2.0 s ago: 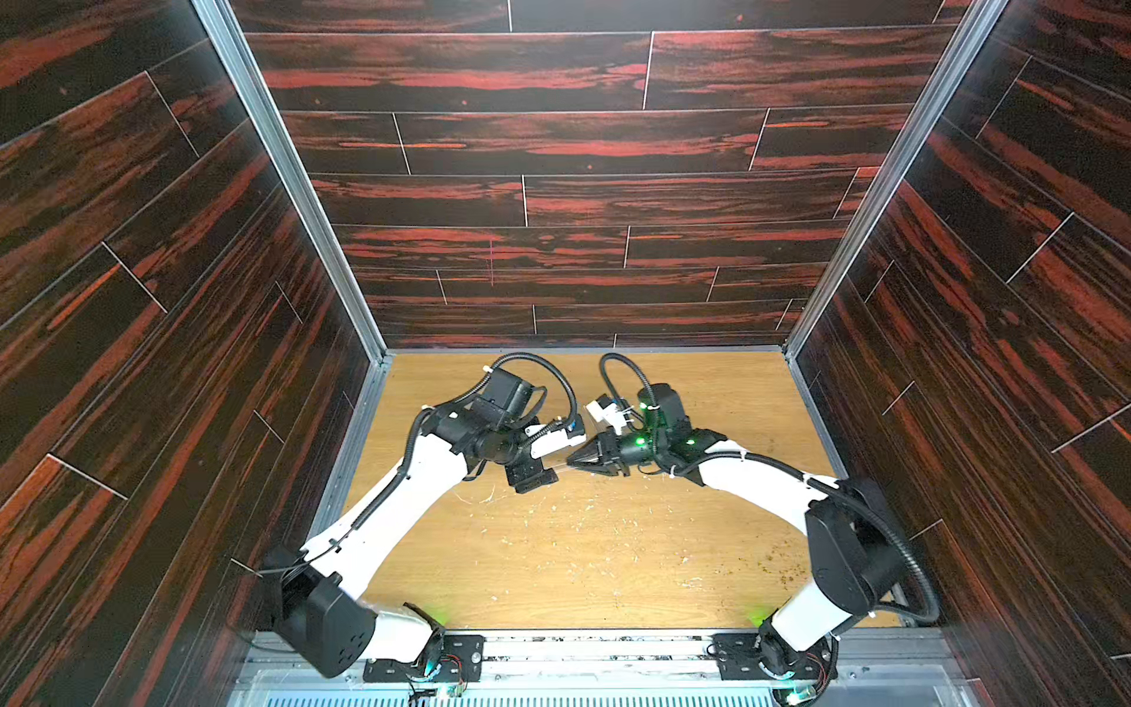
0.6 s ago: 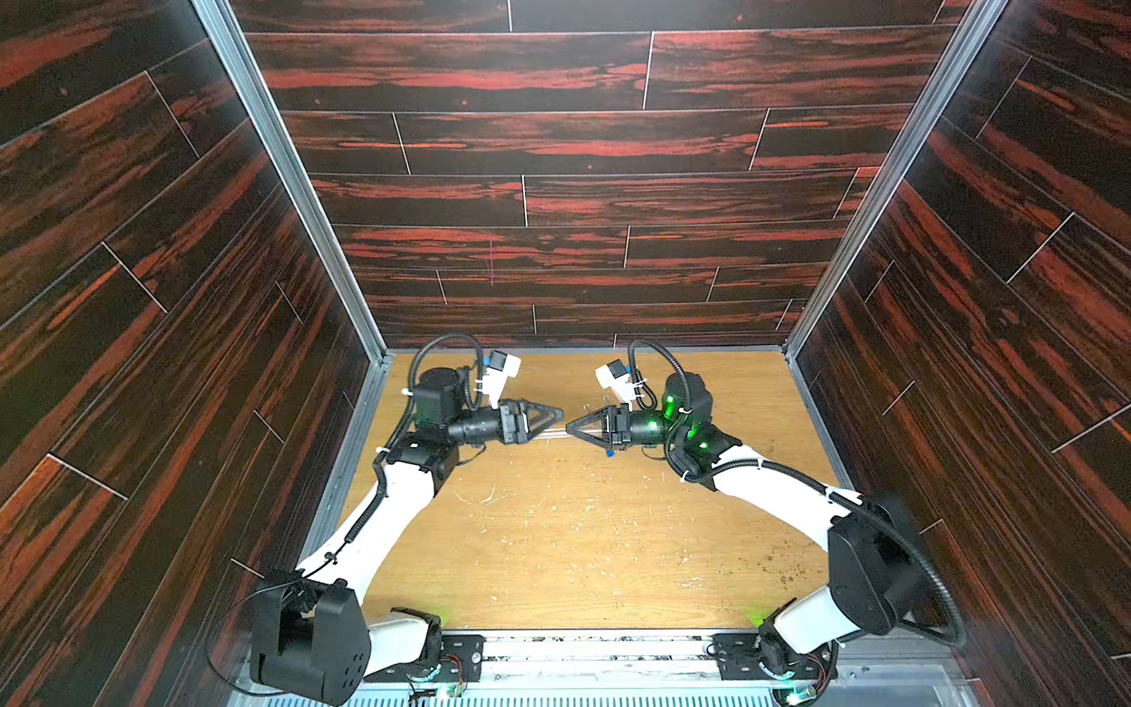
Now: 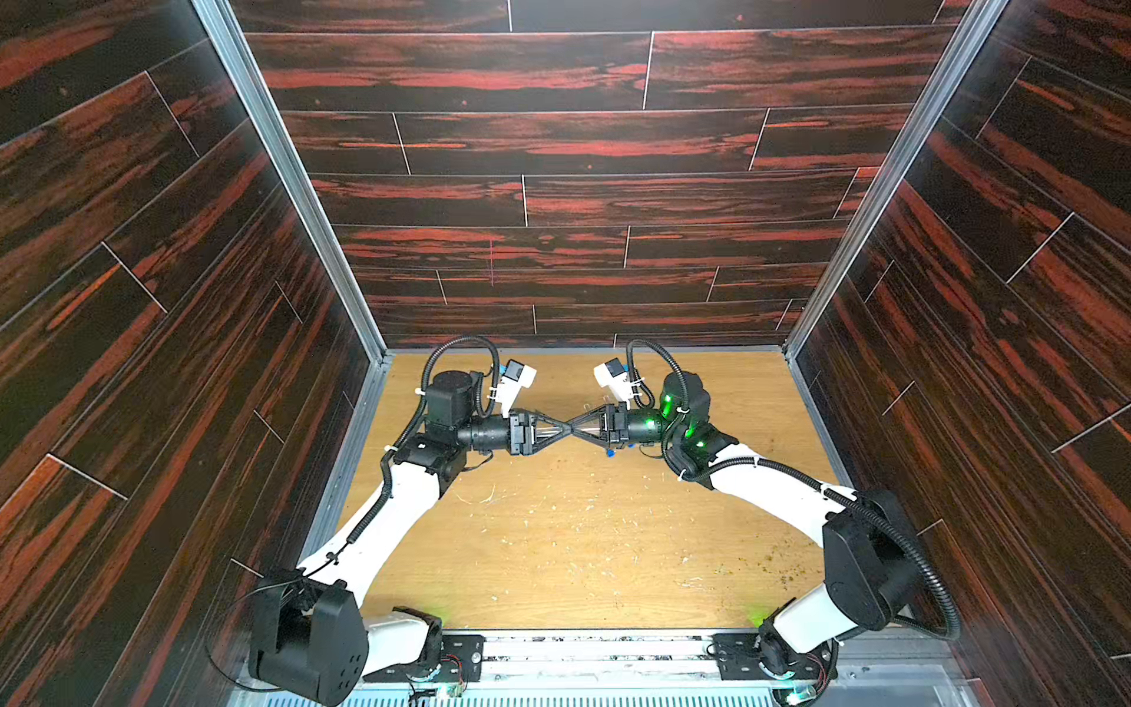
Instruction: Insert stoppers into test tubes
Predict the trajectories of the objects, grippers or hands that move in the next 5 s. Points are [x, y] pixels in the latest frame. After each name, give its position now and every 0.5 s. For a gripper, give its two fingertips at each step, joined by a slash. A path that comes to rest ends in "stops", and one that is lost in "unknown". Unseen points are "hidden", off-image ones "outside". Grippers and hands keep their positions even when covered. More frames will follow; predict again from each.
clear test tube: [560, 431] [562, 431] [563, 431] [566, 431] [568, 431] [566, 427] [547, 426] [544, 425] stops
robot's left gripper: [562, 426]/[571, 429] [566, 435]/[571, 437] [567, 434]/[573, 437] [569, 436]/[572, 438] [570, 437]/[572, 439] [554, 433]/[557, 435] [527, 434]/[530, 436] stops
robot's right gripper: [566, 425]/[566, 427] [568, 432]/[569, 433] [569, 429]/[569, 430] [569, 425]/[570, 426] [570, 427]/[571, 428] [609, 418]/[616, 422] [669, 442]/[693, 442] [705, 460]/[732, 457] [708, 469]/[732, 467] [700, 464]/[720, 461] [698, 470]/[716, 468]

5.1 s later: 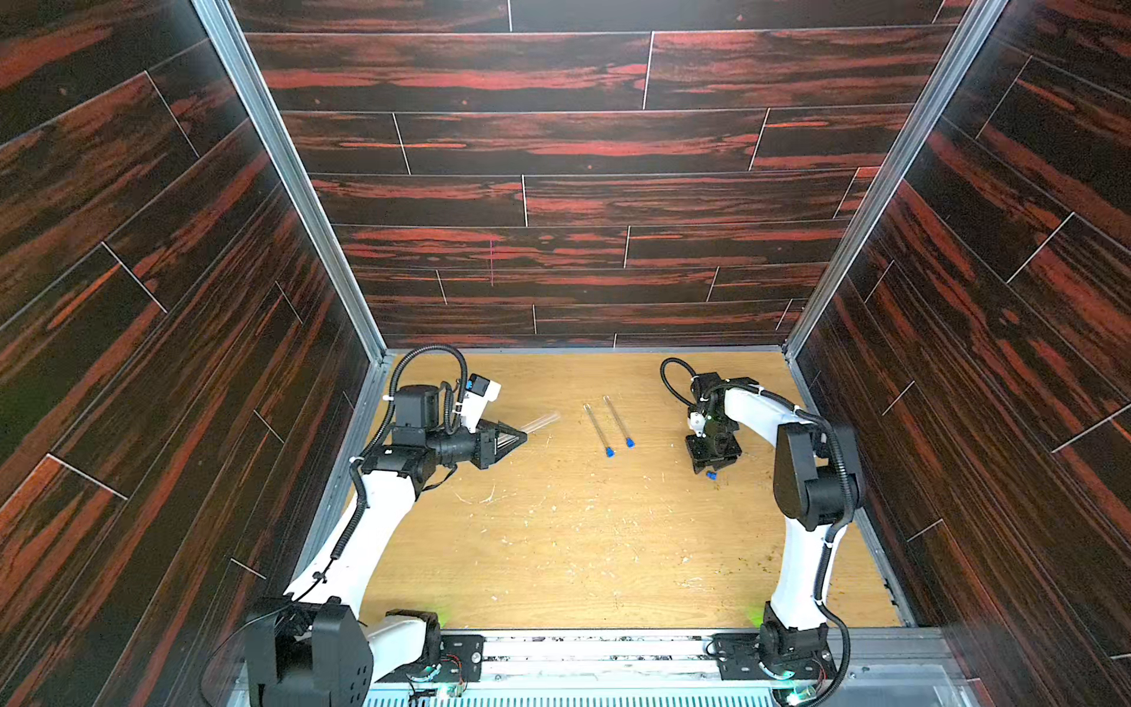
clear test tube: [537, 424] [537, 424] [537, 424] [537, 423] [537, 422] [537, 421] [537, 421] [537, 421] [543, 423] [553, 436] [559, 457]
robot's left gripper: [521, 434]/[525, 436] [521, 434]/[524, 436] [521, 434]/[524, 436] [521, 433]/[524, 435] [521, 433]/[524, 435] [521, 433]/[524, 435] [521, 432]/[524, 434] [521, 432]/[524, 434] [525, 434]/[528, 436] [541, 446]/[544, 448] [559, 463]/[561, 466]
robot's right gripper: [699, 471]/[716, 469] [701, 477]/[716, 475] [701, 482]/[715, 480] [703, 483]/[714, 482] [705, 483]/[713, 482] [705, 484]/[712, 484] [704, 484]/[712, 484] [705, 485]/[711, 484] [692, 454]/[698, 453] [643, 457]/[647, 451] [622, 467]/[624, 460]

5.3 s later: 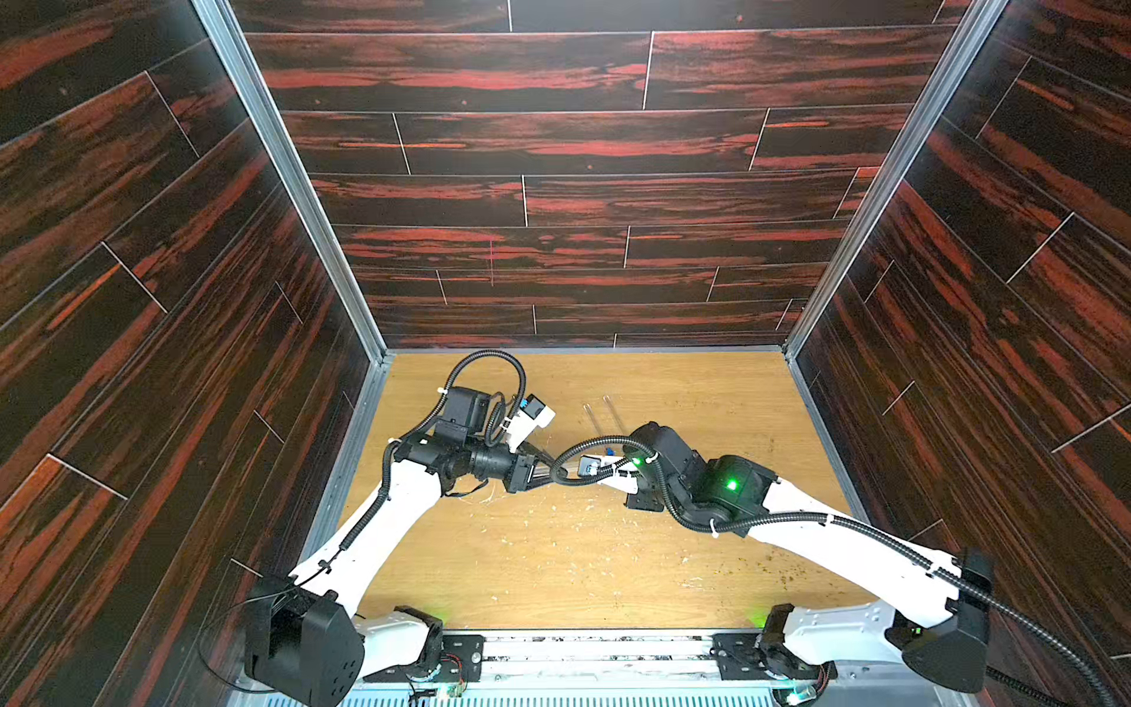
clear test tube: [562, 470] [569, 474] [571, 475] [573, 475] [574, 475] [581, 475] stops

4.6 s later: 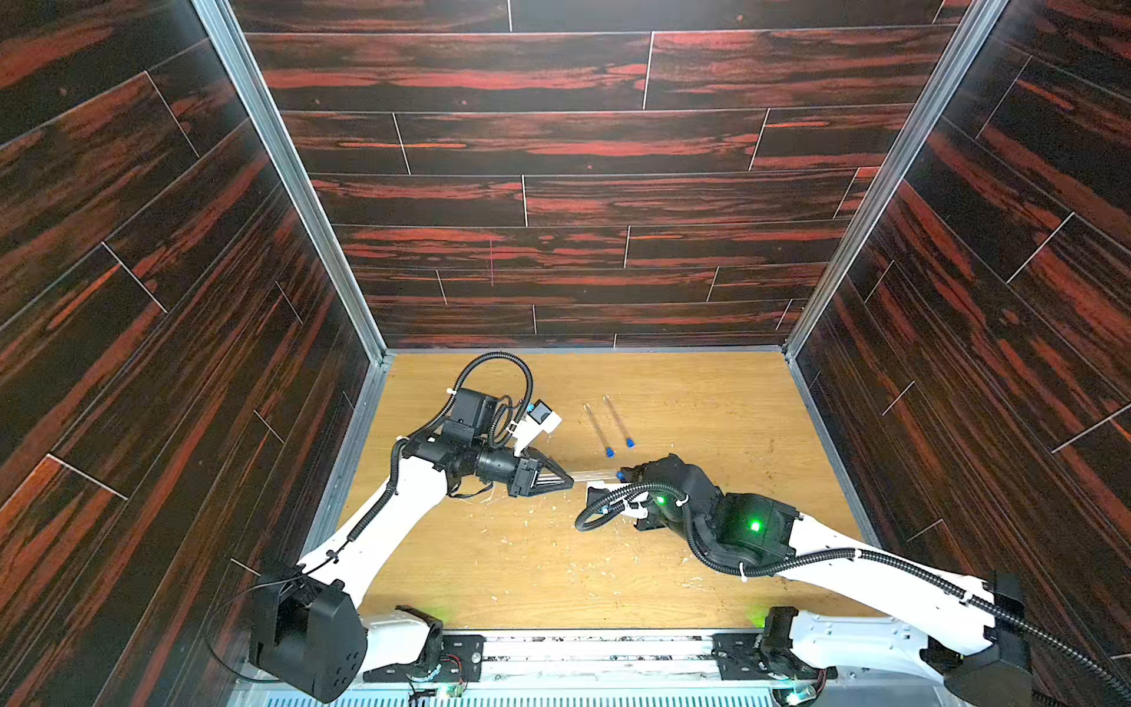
clear test tube: [590, 475] [590, 475] [590, 475] [591, 474] [592, 473] [584, 466] [563, 451] [548, 442] [539, 437] [528, 431] [525, 431]
blue stopper: [620, 475] [618, 475] [617, 474] [628, 500] [638, 525] [649, 572] [651, 613] [647, 604] hidden [633, 596] [636, 597]
robot's left gripper: [571, 481]/[573, 484] [572, 481]/[573, 484] [572, 481]/[573, 484] [571, 481]/[573, 483] [574, 479]/[576, 482] [568, 471]/[570, 473] [541, 456]/[543, 459] [527, 450]/[530, 452] [524, 446]/[527, 448] [512, 443]/[516, 445] [508, 441]/[511, 443]
robot's right gripper: [622, 477]/[623, 470] [620, 475]/[621, 469] [620, 475]/[620, 469] [618, 475]/[619, 468] [602, 479]/[603, 466] [589, 484]/[593, 455] [630, 477]/[650, 452] [640, 535]/[665, 524] [632, 600]/[653, 586] [626, 583]/[627, 552] [658, 594]/[642, 567]

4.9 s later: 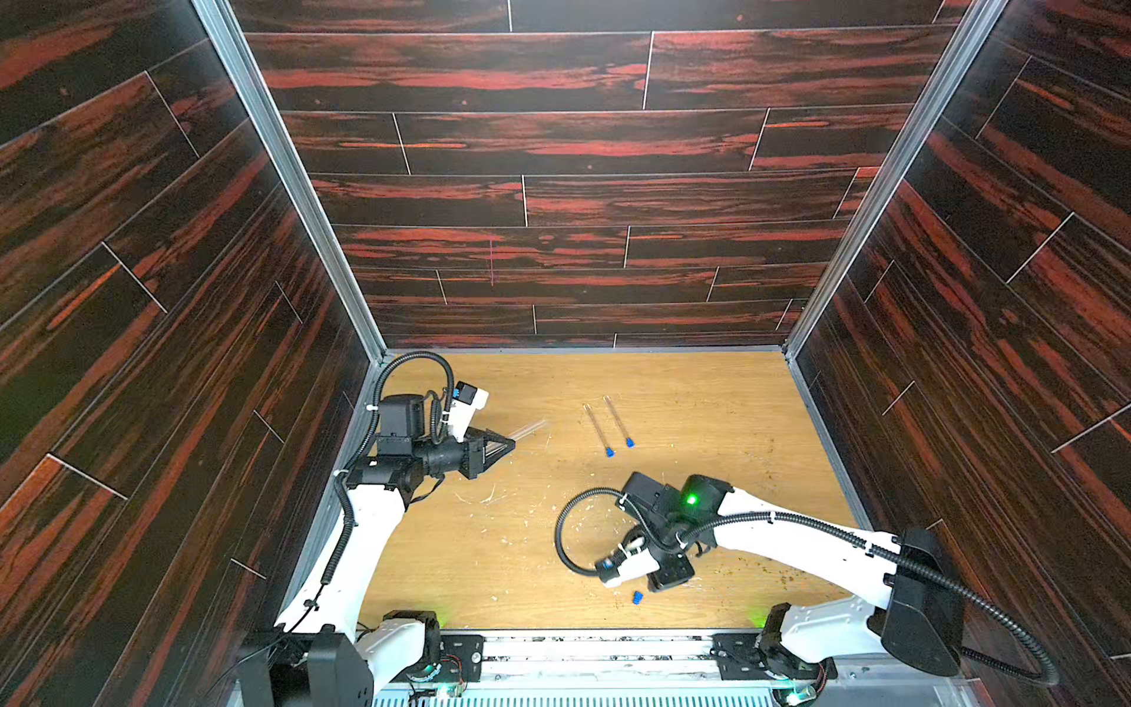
robot's right gripper: [653, 589]/[640, 560] [663, 606]/[646, 584] [654, 609]/[639, 591] stops

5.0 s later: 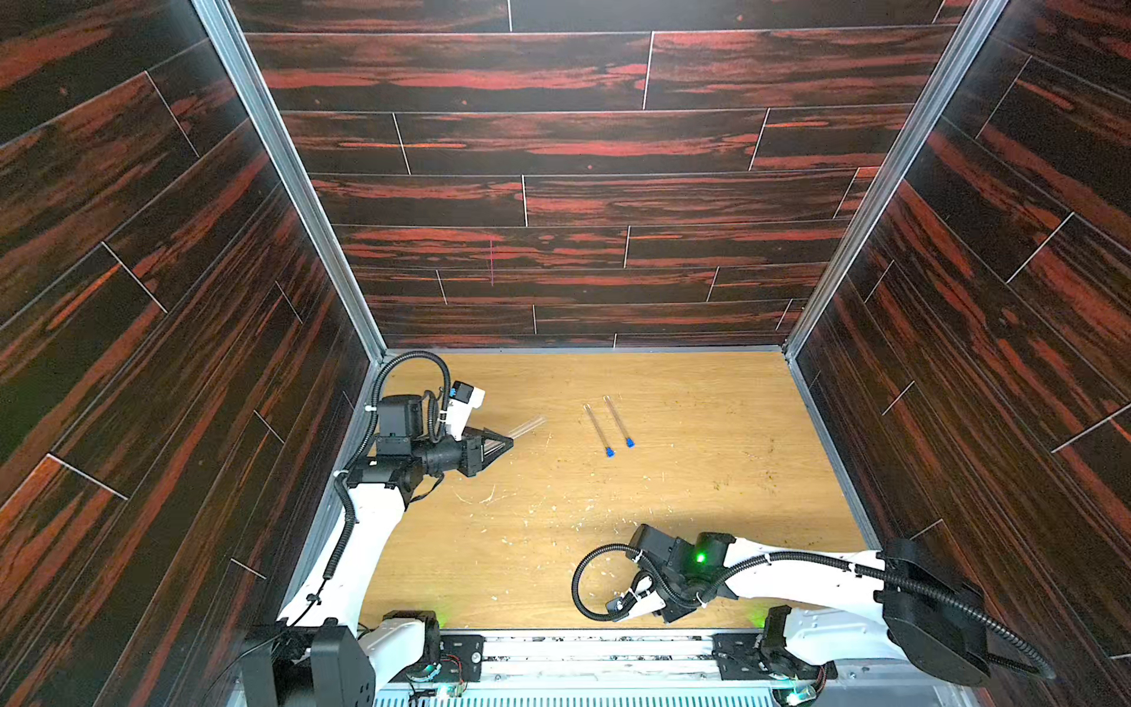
clear test tube: [523, 430] [523, 430] [523, 430] [531, 434] [559, 458] [582, 479] [594, 494] stops
robot's left gripper: [507, 440]/[511, 442] [507, 440]/[511, 442] [507, 440]/[511, 442] [510, 443]/[514, 444] [543, 463]/[546, 465] [570, 491]/[572, 494] [581, 496]/[584, 499] stops
robot's right gripper: [651, 606]/[644, 593] [650, 606]/[646, 597] [650, 605]/[646, 598] [643, 580]/[642, 573] [636, 516]/[635, 509] [635, 500]/[635, 494] stops

